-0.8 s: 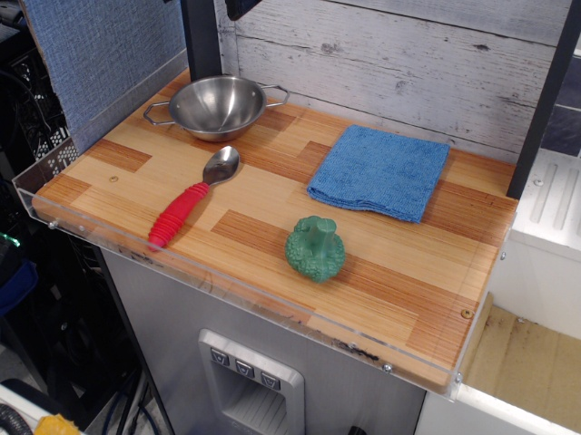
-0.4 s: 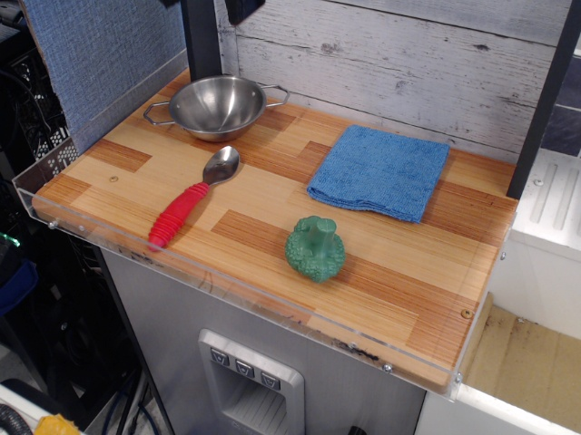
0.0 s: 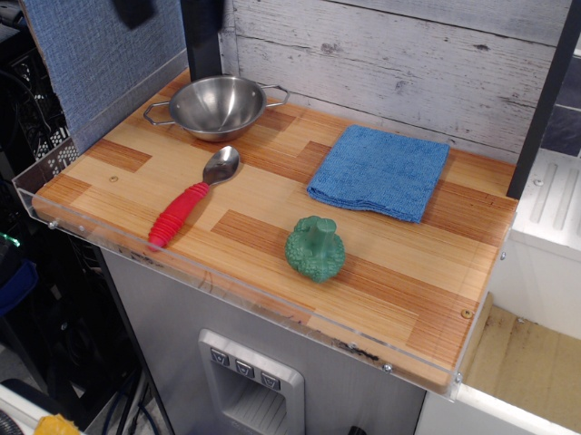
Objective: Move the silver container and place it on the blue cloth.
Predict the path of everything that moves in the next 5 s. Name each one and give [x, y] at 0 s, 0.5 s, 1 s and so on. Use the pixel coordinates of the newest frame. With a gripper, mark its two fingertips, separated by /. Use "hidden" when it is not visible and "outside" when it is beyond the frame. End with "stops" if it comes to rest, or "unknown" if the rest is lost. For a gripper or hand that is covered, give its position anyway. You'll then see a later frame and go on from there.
silver two-handled bowl: [217, 108] [217, 108] [217, 108] [217, 108] [217, 109] [213, 110] [173, 93] [223, 62] [289, 87] [337, 139] [356, 152]
black robot gripper: [133, 27]/[201, 43] [143, 75]/[199, 91] [177, 98]/[228, 115] [200, 106]/[248, 122] [219, 116]/[256, 130] [236, 123]/[257, 134] [202, 92]/[215, 99] [253, 61]/[267, 68] [324, 93]/[339, 100] [373, 151]/[387, 158] [386, 158]/[408, 168]

